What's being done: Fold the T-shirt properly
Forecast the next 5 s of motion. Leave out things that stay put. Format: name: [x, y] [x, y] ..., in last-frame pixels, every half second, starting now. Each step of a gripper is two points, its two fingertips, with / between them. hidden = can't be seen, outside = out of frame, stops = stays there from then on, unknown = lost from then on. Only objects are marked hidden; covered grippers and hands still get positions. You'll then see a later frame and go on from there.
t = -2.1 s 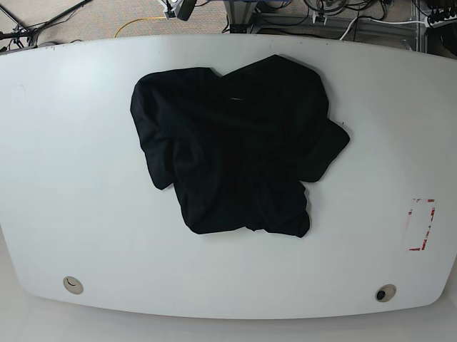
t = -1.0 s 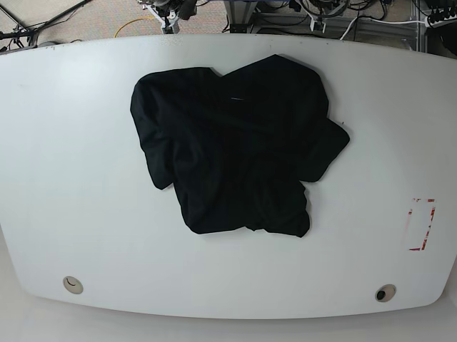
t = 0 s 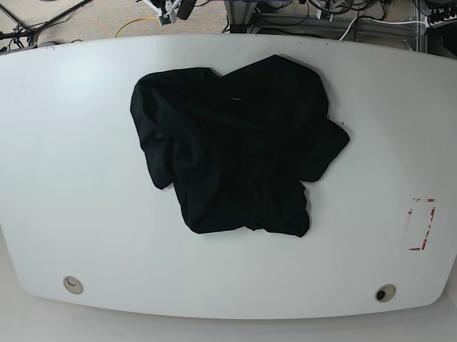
black T-shirt: [240, 145] [240, 145] [240, 145] [240, 145] [240, 145] [240, 145] [240, 145] [240, 145] [231, 143] [234, 158] [238, 172]
robot's left gripper: [328, 8]/[305, 3] [352, 3]/outside [381, 6]/outside [393, 30]/[354, 20] [396, 60]/[355, 51] [395, 62]/[354, 54] [395, 63]/[354, 54] [395, 63]/[354, 55] [395, 64]/[355, 55] [396, 84]/[355, 77] [399, 99]/[357, 94]
robot's right gripper: [185, 6]/[175, 7] outside/[162, 0] outside/[147, 2] [170, 8]/[146, 13] [206, 40]/[183, 51] [212, 59]/[191, 76] [207, 67]/[187, 83] [203, 75]/[187, 89] [176, 88]/[174, 89] [179, 128]/[177, 129] [185, 215]/[183, 217]

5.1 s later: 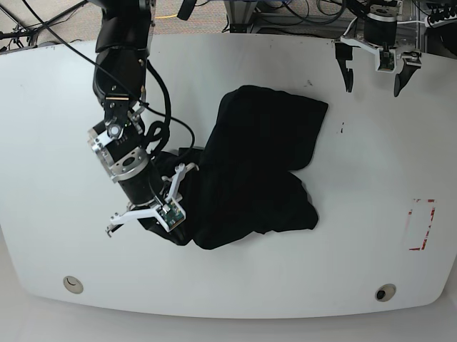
black T-shirt: [239, 175] [216, 220] [197, 266] [187, 256] [194, 268] [187, 271] [182, 267] [195, 258] [223, 275] [247, 278] [250, 223]
robot's left gripper: [397, 98]/[355, 95] [399, 118]/[356, 116] [393, 154]/[351, 153] [336, 183]/[298, 174] [299, 202]/[264, 187] [277, 201]/[256, 191] [289, 196]/[287, 195] [365, 223]/[363, 223] [426, 267]/[424, 267] [444, 269]/[442, 269] [437, 208]/[435, 208]
robot's right gripper: [181, 234]/[178, 236] [166, 339]/[163, 341] outside outside outside outside outside outside outside [49, 341]/[47, 341] [60, 250]/[58, 250]

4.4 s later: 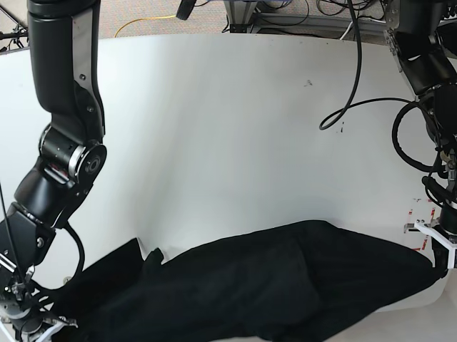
black T-shirt: [246, 289] [249, 234] [256, 189] [266, 163] [269, 151] [269, 151] [270, 151] [271, 150] [269, 149] [264, 146] [266, 146]
robot's left gripper: [446, 277]/[444, 277] [439, 224]/[437, 224] [437, 163]/[436, 163] [446, 130]/[444, 130] [447, 119]/[439, 118] outside/[424, 117] [455, 131]/[421, 126] [454, 135]/[420, 131] outside/[423, 145] [441, 165]/[407, 160] [423, 204]/[385, 210]
robot's right gripper: outside [53, 267]/[51, 267] [73, 187]/[71, 187] [93, 131]/[91, 131] [121, 98]/[99, 101] [112, 99]/[89, 100] [94, 126]/[76, 121] [117, 130]/[101, 126] [127, 129]/[120, 126] [112, 127]/[111, 127] [113, 125]/[112, 125]

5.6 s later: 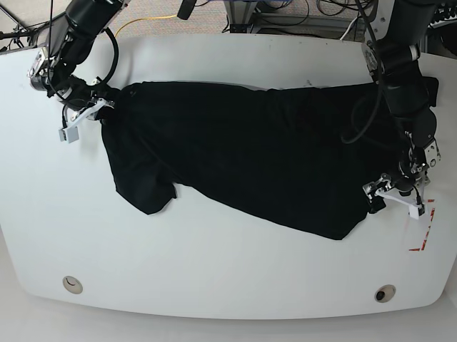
black T-shirt: [267, 145] [267, 145] [267, 144] [269, 144] [274, 152] [267, 201] [247, 270] [243, 298] [246, 293] [241, 271] [246, 229]
robot's left gripper: [403, 203]/[373, 217] [383, 214]/[351, 224] [352, 218]/[330, 221] [346, 216]/[344, 216] [368, 223]/[367, 223] [400, 263]/[399, 263] [431, 336]/[429, 336] outside outside [429, 326]/[427, 326] [399, 251]/[397, 251]
robot's right gripper: [113, 126]/[112, 126] [113, 126]/[112, 126] [114, 126]/[113, 126] [113, 129]/[112, 129] [107, 159]/[106, 159] [90, 228]/[89, 228] [59, 309]/[58, 309] outside outside [38, 335]/[37, 335] [57, 250]/[56, 250]

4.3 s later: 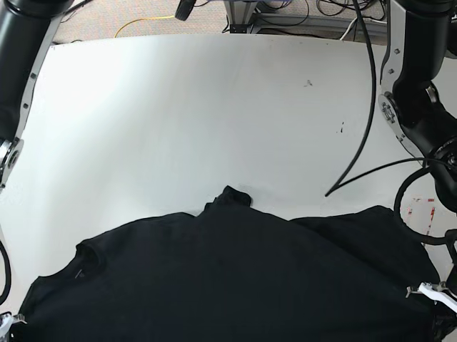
black T-shirt: [239, 289] [244, 246] [249, 203] [253, 160] [246, 220] [238, 264] [231, 250] [229, 227] [246, 170] [257, 145] [258, 129]
robot's left gripper: outside [409, 287]/[407, 286] [394, 202]/[392, 201] [406, 155]/[405, 155] [419, 261]/[417, 261] outside outside [406, 262]/[404, 262] [406, 165]/[404, 165] [409, 130]/[408, 130] [411, 116]/[409, 115]
robot's right gripper: outside [41, 288]/[40, 288] [68, 198]/[67, 198] [90, 142]/[89, 142] [75, 220]/[74, 221] outside outside [52, 254]/[51, 254] [74, 155]/[73, 155] [96, 108]/[95, 109] [102, 76]/[101, 76]

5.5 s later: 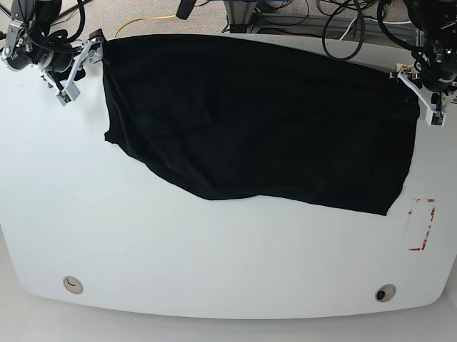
black T-shirt: [258, 120] [258, 120] [258, 120] [260, 123] [261, 130] [255, 139] [253, 135] [251, 135] [245, 130] stops
robot's left gripper: [431, 109]/[405, 106] [449, 121]/[422, 118] [430, 121]/[403, 114] [411, 108]/[386, 100] [410, 110]/[385, 103] [404, 109]/[379, 102] [391, 105]/[365, 96] [389, 107]/[364, 98] [394, 107]/[369, 97] stops
robot's right gripper: [113, 64]/[87, 76] [101, 78]/[68, 92] [124, 101]/[108, 107] [130, 112]/[124, 113] [122, 146]/[117, 146] [95, 161]/[90, 162] [100, 161]/[95, 162] [122, 106]/[116, 107] [99, 93]/[93, 95] [93, 95]/[71, 99] [115, 76]/[91, 82]

